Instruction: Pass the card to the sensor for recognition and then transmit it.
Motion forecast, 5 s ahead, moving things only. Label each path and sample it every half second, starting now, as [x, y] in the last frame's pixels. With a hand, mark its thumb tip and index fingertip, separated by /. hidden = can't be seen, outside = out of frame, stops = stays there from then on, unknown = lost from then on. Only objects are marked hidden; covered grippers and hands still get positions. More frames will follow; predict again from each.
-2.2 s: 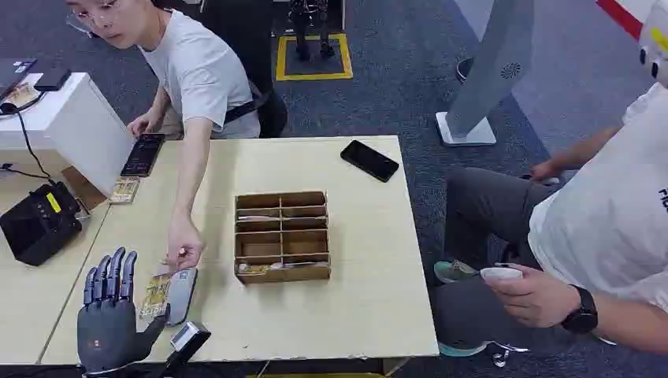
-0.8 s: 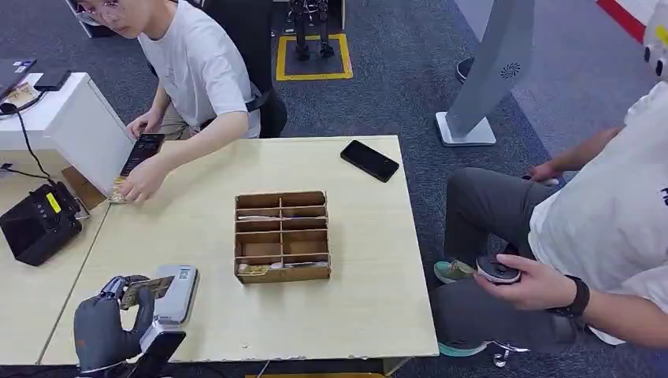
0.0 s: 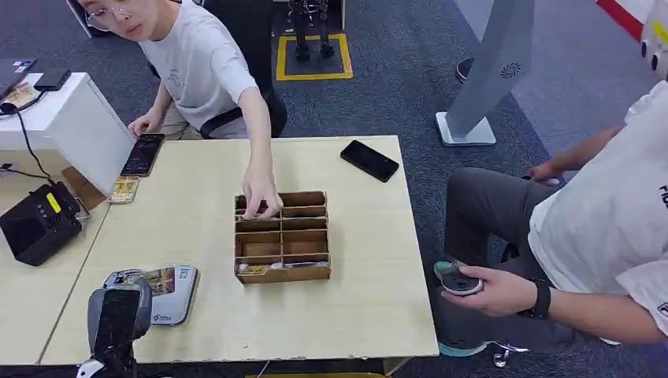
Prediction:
yellow picture card: [149, 282] [147, 284] [148, 289] [149, 294] [144, 298] [139, 299] [143, 295] [148, 292] [150, 292] [156, 297] [165, 304]
smartphone in brown case: [143, 155] [143, 155] [142, 155] [142, 155] [144, 154] [152, 157] [156, 156] stops
white VR controller: [466, 285] [460, 286] [456, 288] [451, 290] [447, 292] [446, 286] [446, 283] [446, 281] [445, 280] [444, 280] [445, 270]
robot hand: [142, 283]/[135, 275] [141, 286]/[138, 275] [144, 290]/[139, 277] [146, 294]/[141, 280] [143, 297]/[137, 283] [140, 299]/[134, 284] [145, 294]/[141, 281] [151, 289]/[147, 278] [152, 287]/[151, 277] [154, 291]/[149, 280] [158, 298]/[147, 287]
left person's reaching hand: [247, 207]/[245, 217] [216, 170]/[214, 185] [179, 150]/[177, 166] [142, 129]/[141, 147] [141, 126]/[150, 148] [162, 142]/[170, 160] [169, 142]/[177, 158] [177, 142]/[184, 157] [175, 137]/[184, 151] [173, 134]/[182, 150] [170, 135]/[179, 153]
right person's hand with watch: [460, 269]/[441, 293] [454, 270]/[437, 294] [449, 273]/[433, 297] [444, 275]/[429, 300] [438, 277]/[424, 301] [436, 273]/[423, 294] [437, 269]/[423, 290] [437, 266]/[424, 286] [437, 266]/[422, 285] [436, 267]/[422, 287] [438, 256]/[421, 274]

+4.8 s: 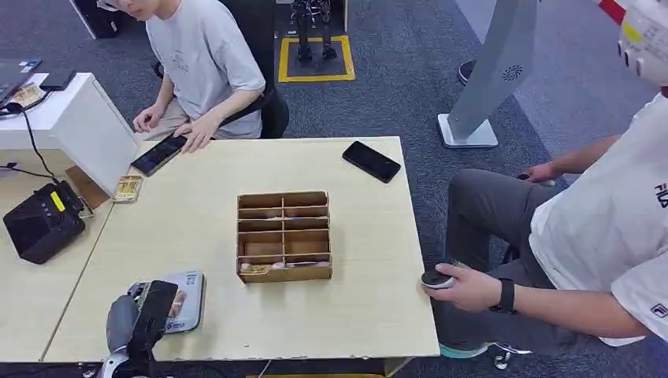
yellow picture card: [164, 304] [166, 305] [168, 306] [146, 255] [139, 212] [126, 188] stops
white VR controller: [444, 281] [447, 254] [443, 210] [419, 183] [396, 171] [396, 169] [424, 173] [490, 166] [534, 162] [497, 175] [477, 179]
robot hand: [157, 298]/[146, 284] [160, 299]/[148, 291] [161, 300]/[150, 294] [140, 251]/[137, 242] [144, 208]/[143, 199] [138, 186]/[138, 175] [150, 196]/[147, 175] [203, 231]/[191, 181] [246, 261]/[231, 190] [247, 269]/[248, 210] [236, 266]/[241, 211]
left person's reaching hand: [174, 134]/[182, 151] [165, 137]/[174, 156] [158, 135]/[163, 143] [170, 132]/[171, 139] [165, 141]/[166, 155] [140, 174]/[145, 195] [144, 179]/[141, 191] [132, 178]/[132, 193] [123, 176]/[125, 194] [127, 173]/[121, 192] [130, 157]/[126, 176]
right person's hand with watch: [436, 267]/[422, 287] [442, 239]/[420, 254] [438, 193]/[414, 203] [422, 173]/[394, 175] [402, 162]/[372, 161] [405, 162]/[373, 161] [434, 165]/[401, 164] [500, 160]/[468, 155] [544, 158]/[513, 150] [505, 170]/[474, 166] [486, 173]/[456, 173]
right person's far hand: [527, 170]/[523, 179] [528, 171]/[524, 179] [533, 172]/[529, 181] [536, 173]/[531, 181] [538, 174]/[534, 183] [540, 173]/[536, 181] [535, 171]/[531, 181] outside outside [532, 172]/[529, 180] [530, 171]/[526, 179]

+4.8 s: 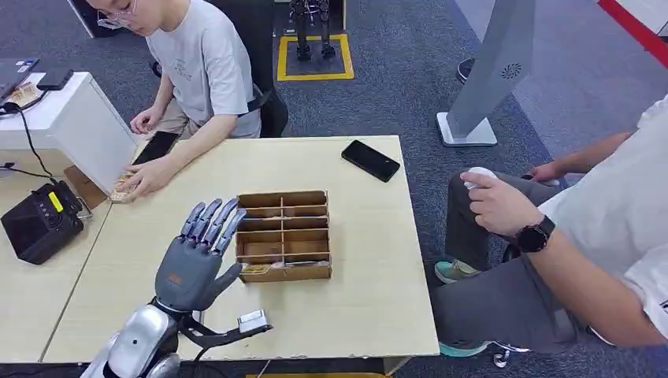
white VR controller: [483, 183] [469, 174] [471, 162] [467, 159] [461, 159] [452, 156] [451, 150] [452, 145] [452, 140] [452, 136] [450, 135]
robot hand: [240, 265]/[244, 211] [231, 267]/[236, 210] [239, 262]/[236, 204] [242, 259]/[239, 198] [245, 258]/[241, 194] [249, 257]/[242, 192] [247, 254]/[238, 190] [246, 250]/[237, 186] [247, 249]/[237, 185] stops
left person's reaching hand: [125, 169]/[117, 189] [137, 139]/[139, 158] [134, 147]/[132, 161] [149, 147]/[147, 158] [160, 146]/[157, 158] [158, 149]/[154, 163] [132, 173]/[121, 190] [136, 183]/[121, 201] [136, 184]/[125, 198] [132, 181]/[127, 190] [127, 170]/[132, 180]
right person's hand with watch: [493, 176]/[461, 176] [477, 168]/[448, 168] [480, 158]/[450, 157] [477, 154]/[447, 154] [470, 153]/[441, 154] [462, 149]/[433, 152] [460, 144]/[431, 145] [460, 139]/[433, 140] [460, 134]/[434, 135] [460, 130]/[435, 131] [459, 128]/[433, 129]

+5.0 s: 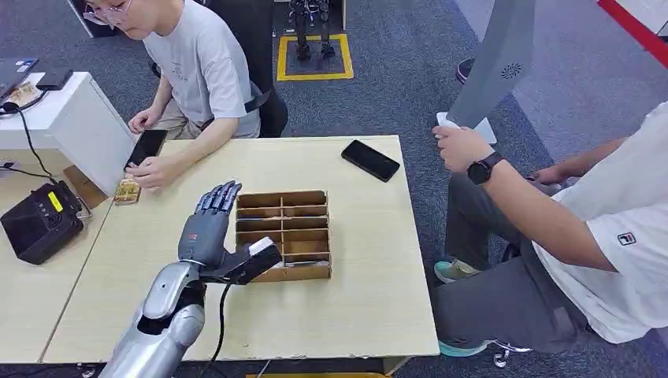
yellow picture card: [128, 190] [132, 190] [133, 190] [140, 189] [149, 188] [160, 187] [168, 186] [178, 185] stops
white VR controller: [450, 135] [444, 136] [447, 131] [447, 129] [447, 129] [452, 124] [459, 116] [457, 118] stops
robot hand: [252, 245]/[240, 185] [250, 242]/[241, 181] [250, 242]/[240, 182] [250, 242]/[241, 181] [249, 239]/[240, 179] [248, 239]/[240, 180] [252, 241]/[244, 180] [259, 241]/[253, 180] stops
left person's reaching hand: [127, 170]/[132, 180] [119, 183]/[116, 194] [122, 183]/[120, 192] [123, 183]/[121, 198] [120, 185]/[123, 198] [123, 186]/[126, 199] [126, 185]/[129, 199] [136, 185]/[133, 199] [130, 182]/[130, 196] [137, 183]/[138, 198] [149, 185]/[148, 202]
right person's hand with watch: [459, 128]/[433, 129] [453, 129]/[427, 132] [456, 124]/[430, 125] [456, 123]/[430, 123] [456, 124]/[430, 124] [460, 119]/[437, 119] [467, 112]/[443, 110] [465, 114]/[441, 113] stops

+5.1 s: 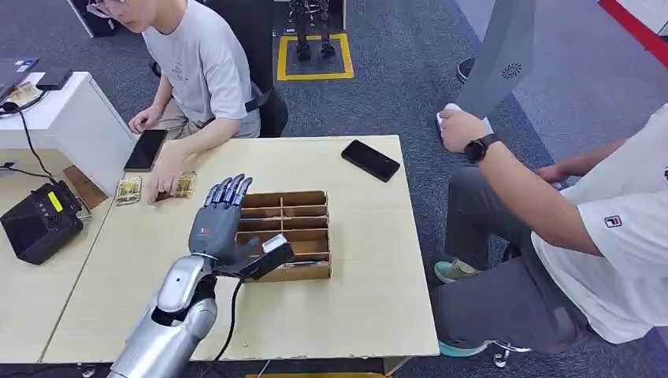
white VR controller: [453, 117] [455, 120] [457, 122] [463, 122] [480, 110] [497, 97] [479, 102] [461, 114] [456, 117] stops
robot hand: [258, 239]/[252, 179] [256, 234]/[252, 191] [255, 229]/[253, 202] [254, 226]/[254, 209] [258, 231]/[254, 193] [261, 236]/[254, 177] [268, 235]/[260, 169] [266, 231]/[262, 166] [255, 236]/[256, 175] [249, 240]/[250, 181] [249, 240]/[250, 181]
left person's reaching hand: [151, 185]/[150, 203] [153, 183]/[150, 202] [154, 180]/[150, 201] [153, 179]/[146, 201] [138, 184]/[132, 203] [123, 188]/[118, 204] [145, 173]/[145, 186] [176, 167]/[182, 179] [180, 171]/[191, 181] [176, 174]/[183, 189] [152, 174]/[152, 185]
right person's hand with watch: [461, 113]/[439, 113] [464, 115]/[442, 115] [466, 118]/[444, 118] [471, 118]/[449, 117] [487, 107]/[464, 103] [504, 96]/[480, 89] [486, 99]/[462, 94] [468, 110]/[444, 108] [463, 113]/[439, 111] [461, 112]/[437, 110] [462, 116]/[439, 116]
right person's far hand: [536, 170]/[533, 179] [535, 170]/[532, 179] [534, 170]/[530, 179] [535, 170]/[531, 178] [544, 169]/[539, 178] [552, 167]/[547, 177] [544, 169]/[541, 177] [536, 170]/[533, 178] [533, 170]/[529, 178] stops

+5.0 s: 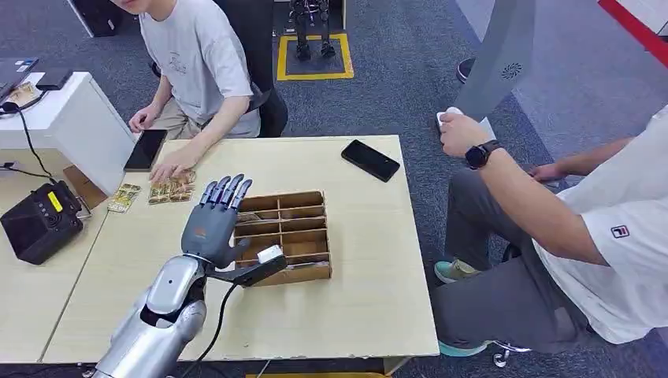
yellow picture card: [182, 185] [182, 185] [182, 185] [182, 185] [182, 185] [182, 185] [182, 185] [182, 185] [180, 185] [175, 187] [156, 193]
stack of picture cards: [124, 197] [124, 197] [127, 188] [129, 184] [130, 184] [128, 200] [127, 207] [129, 199] [173, 181] [165, 187] [146, 193]
white VR controller: [454, 120] [457, 123] [461, 121] [476, 110] [478, 106] [468, 111] [458, 119] [457, 118] [462, 110] [466, 99] [470, 92]
robot hand: [249, 240]/[250, 181] [245, 229]/[249, 199] [243, 223]/[245, 209] [249, 235]/[249, 191] [254, 239]/[253, 177] [255, 236]/[254, 173] [256, 236]/[255, 173] [244, 238]/[252, 179] [229, 245]/[245, 190] [230, 242]/[245, 185] [231, 237]/[243, 179]
left person's reaching hand: [152, 174]/[152, 185] [114, 194]/[113, 209] [120, 183]/[115, 193] [157, 172]/[156, 183] [148, 178]/[147, 191] [141, 178]/[144, 190] [139, 184]/[136, 199] [132, 180]/[133, 194] [175, 154]/[179, 169] [173, 166]/[186, 179] [156, 172]/[160, 186]
right person's hand with watch: [462, 116]/[439, 116] [465, 119]/[443, 119] [469, 116]/[446, 116] [483, 106]/[461, 103] [485, 101]/[463, 98] [475, 104]/[455, 104] [465, 109]/[446, 112] [464, 108]/[444, 111] [468, 100]/[448, 104] [472, 87]/[452, 91] [476, 82]/[457, 86]
right person's far hand: [531, 170]/[527, 178] [530, 170]/[526, 178] [531, 170]/[527, 178] [539, 169]/[535, 177] [545, 169]/[541, 177] [544, 169]/[541, 178] [540, 169]/[537, 178] [542, 169]/[539, 178] [554, 166]/[551, 174] outside outside

